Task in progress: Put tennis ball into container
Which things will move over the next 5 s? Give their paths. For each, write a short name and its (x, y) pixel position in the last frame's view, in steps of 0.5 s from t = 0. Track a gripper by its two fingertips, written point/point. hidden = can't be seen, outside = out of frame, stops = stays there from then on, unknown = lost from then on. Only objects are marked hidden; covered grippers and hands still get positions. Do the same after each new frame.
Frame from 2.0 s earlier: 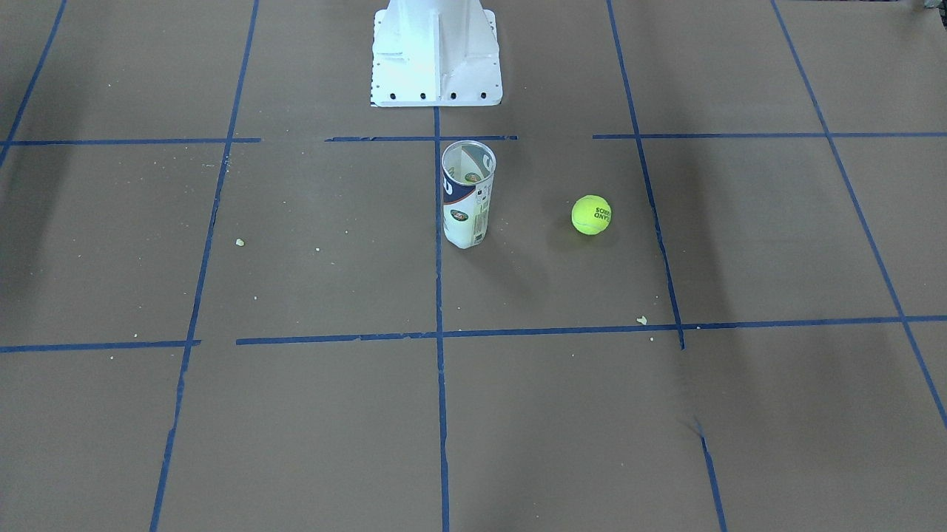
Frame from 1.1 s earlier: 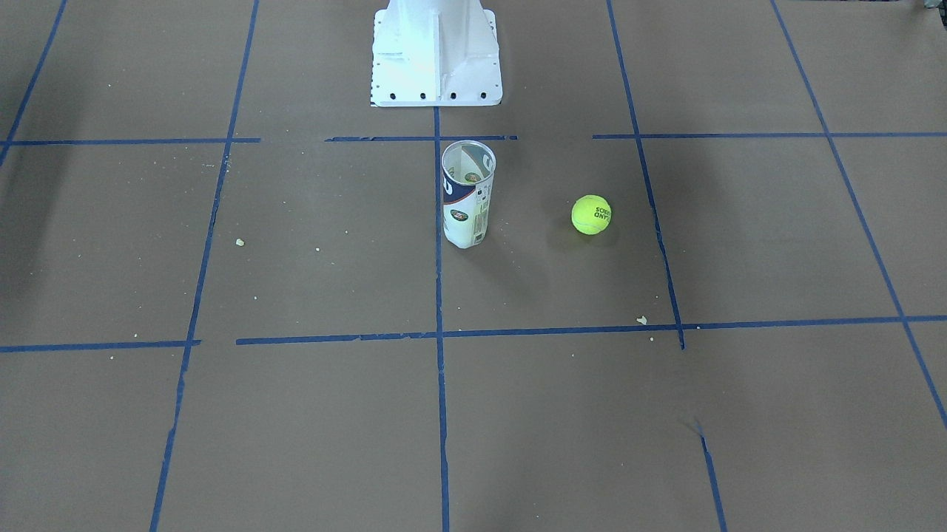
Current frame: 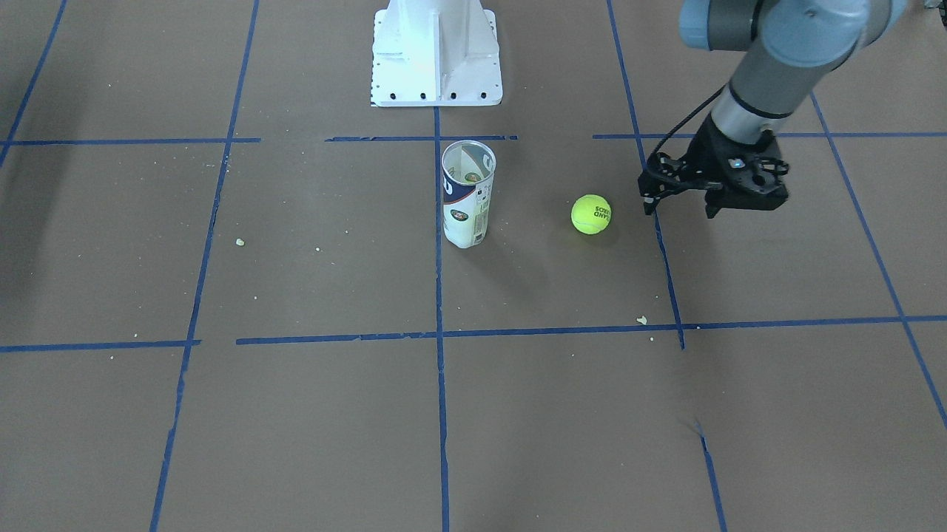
yellow-green tennis ball: (590, 214) (590, 214) (590, 214) (590, 214) (591, 214) (601, 204) (611, 195) (614, 174) (587, 117) (522, 121) (481, 129)
robot's left gripper: (714, 216)/(655, 213) (648, 211)/(597, 214) (634, 216)/(584, 218) (627, 217)/(579, 219) (620, 217)/(573, 218) (617, 218)/(573, 219) (610, 213)/(577, 213) (642, 180)/(603, 182) (610, 120)/(568, 122) (533, 115)/(492, 120) (497, 135)/(456, 139)

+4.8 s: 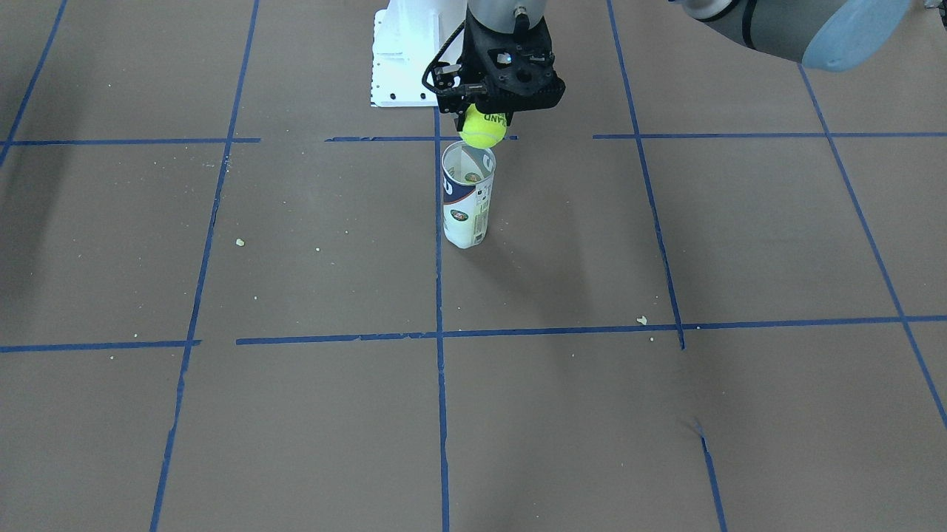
yellow-green tennis ball: (482, 124) (478, 137) (473, 150) (471, 159) (469, 167) stops
robot's left gripper: (504, 125)/(463, 129) (494, 142)/(453, 147) (493, 151)/(452, 155) (501, 150)/(447, 154) (508, 146)/(446, 151) (541, 136)/(478, 134) (721, 206)/(648, 195) outside/(916, 236) outside outside outside

